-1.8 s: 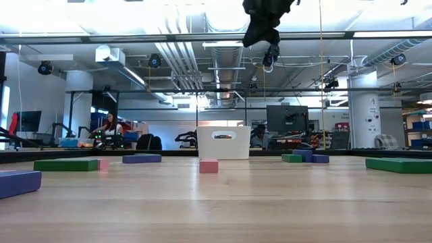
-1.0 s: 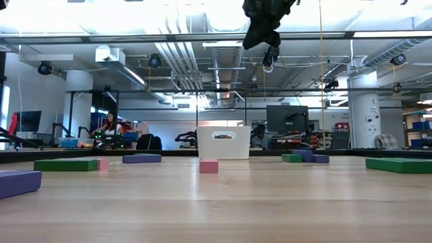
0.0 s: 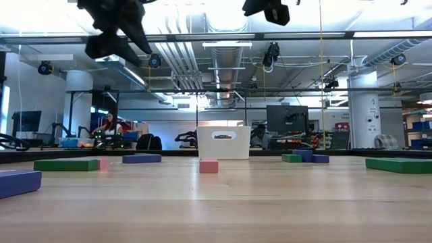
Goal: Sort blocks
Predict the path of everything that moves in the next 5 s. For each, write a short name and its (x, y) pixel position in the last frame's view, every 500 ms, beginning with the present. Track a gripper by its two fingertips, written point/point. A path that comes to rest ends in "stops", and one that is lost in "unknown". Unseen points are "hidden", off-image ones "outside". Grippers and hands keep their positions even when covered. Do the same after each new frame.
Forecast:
purple block: (302, 156) (302, 156) (302, 156) (302, 156) (303, 156) (302, 154) (296, 145) (282, 133) (255, 116) (228, 100) (223, 97)
left gripper: (140, 65)/(151, 53) (149, 68)/(159, 55) (151, 73)/(160, 63) (152, 77)/(161, 66) (154, 79)/(163, 69) (156, 78)/(165, 67) (156, 78)/(165, 67) (158, 73)/(167, 62) (163, 61)/(172, 49) (168, 49)/(177, 37) (164, 43)/(174, 33)
right gripper: (243, 9)/(246, 16) (274, 18)/(290, 36) (291, 92)/(299, 95) (292, 118)/(302, 122) (292, 143)/(304, 146) (289, 152)/(300, 154) (284, 141)/(293, 143) (271, 128)/(279, 129) (248, 110)/(255, 111) (225, 91)/(232, 93) (220, 87)/(227, 90)

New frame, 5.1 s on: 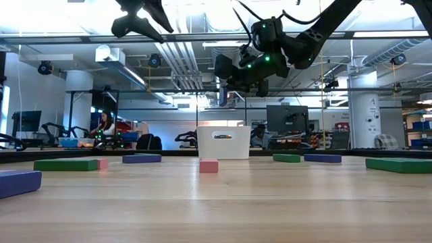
left gripper: (163, 43)/(173, 32) (163, 44)/(173, 33) (163, 45)/(172, 34) (153, 52)/(161, 41) (155, 59)/(163, 47) (171, 68)/(183, 58) (176, 83)/(195, 74) (180, 98)/(206, 91) (185, 113)/(218, 107) (191, 134)/(227, 126) (196, 148)/(233, 141)
right gripper: (220, 87)/(227, 90) (217, 86)/(226, 90) (229, 68)/(238, 70) (266, 49)/(271, 51) (281, 34)/(286, 39) (291, 36)/(294, 40) (300, 32)/(303, 37) (309, 29)/(311, 34) (318, 26)/(320, 32) (317, 23)/(320, 33) (316, 22)/(320, 34)

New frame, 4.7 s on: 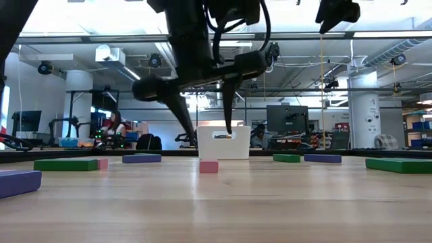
pink block: (209, 166) (211, 166) (213, 166) (213, 166) (213, 166) (206, 154) (201, 131) (180, 65) (96, 16) (26, 9) hidden
left gripper: (194, 142)/(230, 134) (198, 153)/(234, 145) (202, 164)/(239, 157) (201, 169)/(237, 163) (197, 169)/(230, 165) (196, 155)/(222, 156) (195, 131)/(217, 136) (175, 67)/(195, 71) (90, 23)/(107, 19) (15, 14)/(29, 4) outside
right gripper: (317, 22)/(321, 34) (316, 23)/(320, 34) (315, 23)/(320, 34) (315, 23)/(320, 34) (315, 23)/(320, 34) (316, 23)/(320, 34) (316, 23)/(320, 34) (316, 23)/(319, 33) (308, 24)/(311, 33) (291, 31)/(297, 40) (278, 46)/(285, 53)

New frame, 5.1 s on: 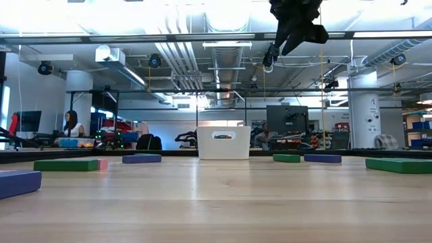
left gripper: outside outside outside (49, 13)/(56, 0) (110, 23)/(115, 5) (130, 35)/(137, 19) (136, 45)/(143, 31) (136, 45)/(143, 31) (137, 44)/(145, 30) (140, 41)/(148, 26) (141, 41)/(148, 25)
right gripper: (275, 49)/(283, 55) (275, 46)/(283, 54) (275, 43)/(284, 52) (281, 10)/(286, 24) outside outside outside outside outside (416, 49)/(421, 55) (352, 84)/(367, 94)

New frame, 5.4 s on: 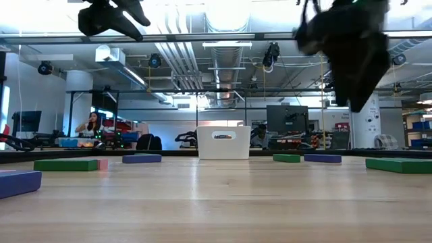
green block: (395, 165) (395, 165) (395, 165) (395, 165) (387, 166) (378, 166) (378, 166) (378, 166) (378, 166) (379, 131) (380, 97)
right gripper: (342, 107)/(356, 113) (318, 110)/(363, 119) (327, 130)/(370, 134) (340, 146)/(392, 145) (329, 154)/(381, 160) (335, 151)/(385, 153) (343, 158)/(384, 158) (351, 164)/(382, 162) (358, 171)/(380, 167) (361, 136)/(379, 132) (363, 101)/(379, 97)

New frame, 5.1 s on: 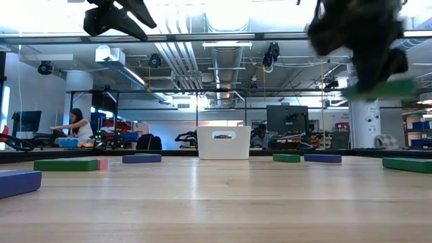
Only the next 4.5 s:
green block: (380, 90) (430, 40) hidden hidden hidden hidden hidden hidden hidden hidden
left gripper: (147, 41)/(156, 28) (147, 41)/(156, 28) (147, 41)/(157, 29) (148, 43)/(157, 30) (148, 43)/(157, 30) (148, 42)/(157, 28) (148, 40)/(157, 26) (142, 61)/(153, 50) (137, 83)/(149, 74) (133, 110)/(146, 106)
right gripper: (363, 94)/(379, 90) (431, 46)/(431, 41) outside outside outside outside (356, 50)/(360, 52) (328, 56)/(336, 62) (300, 62)/(311, 72) (288, 64)/(300, 75)

